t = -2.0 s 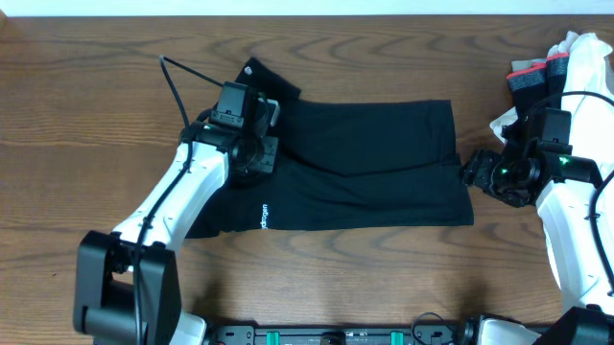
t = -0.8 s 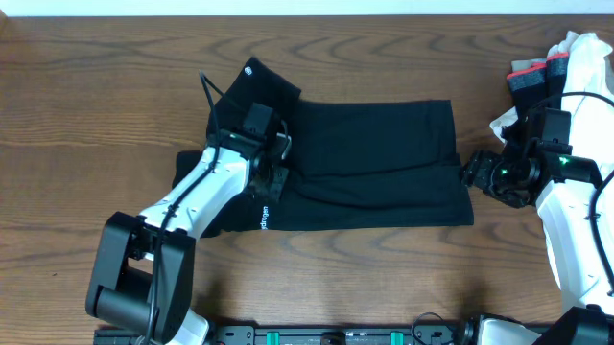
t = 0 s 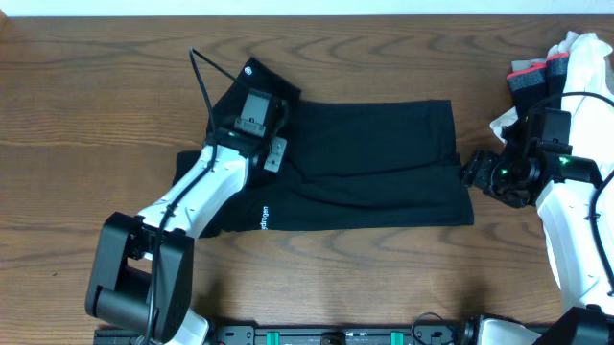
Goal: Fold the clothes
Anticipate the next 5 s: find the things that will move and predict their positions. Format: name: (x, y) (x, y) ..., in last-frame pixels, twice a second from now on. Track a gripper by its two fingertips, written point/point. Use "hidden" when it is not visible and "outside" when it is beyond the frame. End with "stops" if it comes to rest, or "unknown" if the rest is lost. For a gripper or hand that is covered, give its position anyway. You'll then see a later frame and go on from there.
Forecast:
robot's left gripper: (261, 143)/(263, 144) (263, 174)/(271, 177) (263, 170)/(275, 174) (264, 179)/(265, 179) (268, 153)/(269, 153) (251, 139)/(270, 150) (249, 167)/(250, 167) (252, 155)/(253, 155) (239, 142)/(240, 142) (235, 155)/(236, 156) (248, 142)/(249, 142)

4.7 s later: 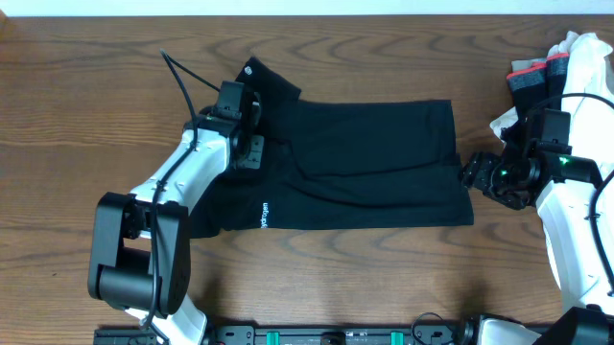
black T-shirt: (321, 165) (321, 165) (321, 165) (321, 165) (321, 165) (321, 165) (319, 165) (316, 166) (316, 166) (316, 166) (301, 171)
robot's left gripper: (243, 153)/(244, 154) (240, 137)/(241, 138) (201, 150)/(222, 150) (184, 212)/(194, 207) (192, 230)/(205, 219) (196, 224)/(197, 224) (177, 214)/(178, 213) (172, 213)/(173, 213) (172, 213)/(173, 213) (172, 213)/(173, 213) (155, 221)/(156, 221)
robot's right gripper: (460, 174)/(489, 187) (460, 175)/(489, 189) (458, 182)/(489, 196) (457, 187)/(489, 201) (456, 187)/(489, 201) (456, 187)/(489, 201) (456, 189)/(488, 202) (447, 199)/(471, 209) (449, 187)/(471, 195) (451, 187)/(455, 189) (462, 184)/(465, 186)

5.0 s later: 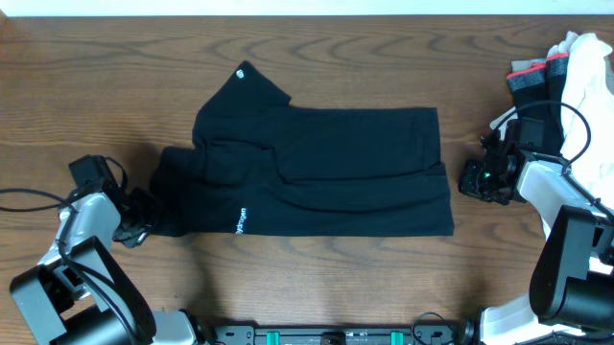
black T-shirt: (301, 171) (300, 171) (299, 171) (298, 172) (298, 172) (298, 172) (298, 172) (298, 172) (301, 175) (305, 184) (305, 186)
robot's left gripper: (155, 221)/(156, 221) (157, 226)/(158, 224) (151, 197)/(162, 188) (190, 114)/(209, 110) (216, 59)/(235, 59) (226, 74)/(244, 75) (233, 82)/(237, 83) (225, 76)/(226, 77) (225, 102)/(226, 103) (223, 157)/(224, 157) (220, 165)/(224, 165)
robot's right gripper: (462, 184)/(465, 186) (443, 184)/(459, 191) (439, 155)/(455, 160) (423, 122)/(442, 126) (411, 104)/(433, 111) (409, 122)/(429, 128) (410, 122)/(428, 128) (416, 105)/(437, 109) stops

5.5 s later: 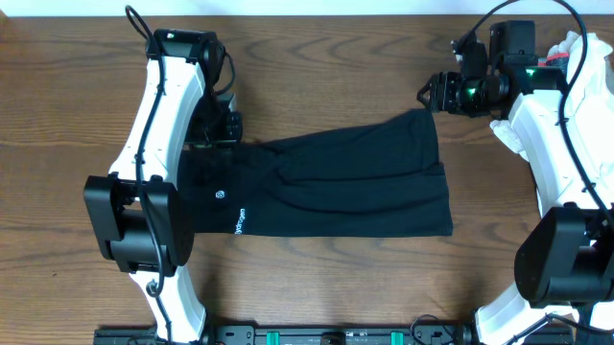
robot's left gripper: (217, 159)/(232, 159) (221, 152)/(236, 153) (221, 152)/(236, 153) (221, 151)/(236, 151) (223, 160)/(230, 160) (230, 155)/(241, 155) (243, 147)/(260, 149) (247, 148)/(262, 151) (262, 155)/(263, 155) (247, 158)/(248, 159) (238, 190)/(239, 190)
robot's right gripper: (418, 94)/(443, 97) (410, 98)/(432, 101) (411, 104)/(431, 107) (426, 113)/(426, 113) (444, 97)/(444, 97) (445, 117)/(445, 117) (445, 117)/(445, 117) (445, 117)/(445, 117) (445, 116)/(445, 116) (447, 125)/(447, 125) (452, 155)/(453, 155)

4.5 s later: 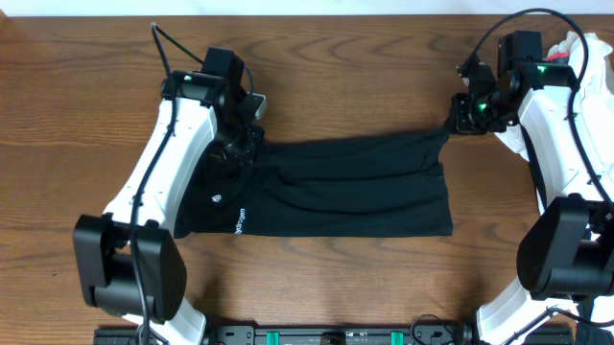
robot's left gripper: (247, 158)/(248, 159) (238, 190)/(239, 190) (236, 195)/(237, 195) (235, 196)/(237, 196) (235, 196)/(237, 196) (235, 195)/(237, 196) (235, 196)/(237, 196) (235, 195)/(237, 196) (233, 188)/(243, 190) (199, 162)/(217, 160) (207, 199)/(223, 196)
robot's right gripper: (447, 125)/(447, 125) (452, 155)/(453, 155) (458, 179)/(462, 179) (439, 170)/(455, 171) (417, 217)/(434, 219) (415, 208)/(433, 212) (422, 210)/(436, 214) (433, 215)/(439, 217) (443, 215)/(443, 215) (430, 198)/(446, 203) (426, 178)/(442, 183)

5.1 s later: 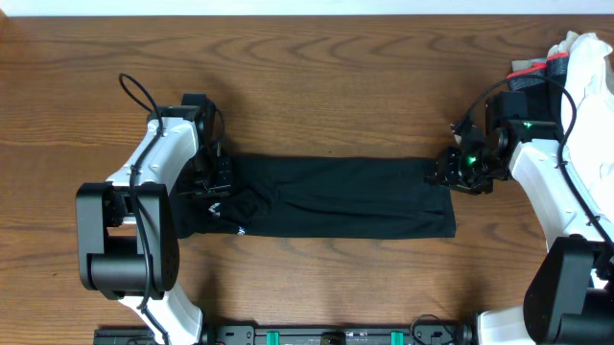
robot's left gripper: (208, 201)/(225, 199) (212, 193)/(227, 192) (249, 207)/(264, 209) (262, 209)/(272, 209) (280, 217)/(281, 217) (302, 210)/(303, 210) (261, 206)/(276, 206) (200, 159)/(217, 155) (203, 167)/(215, 165) (207, 167)/(216, 165) (212, 168)/(214, 168)
robot's right gripper: (426, 178)/(442, 183) (424, 178)/(441, 183) (424, 179)/(441, 184) (424, 179)/(441, 184) (424, 178)/(441, 183) (424, 176)/(441, 180) (423, 175)/(443, 181) (412, 178)/(432, 182) stops

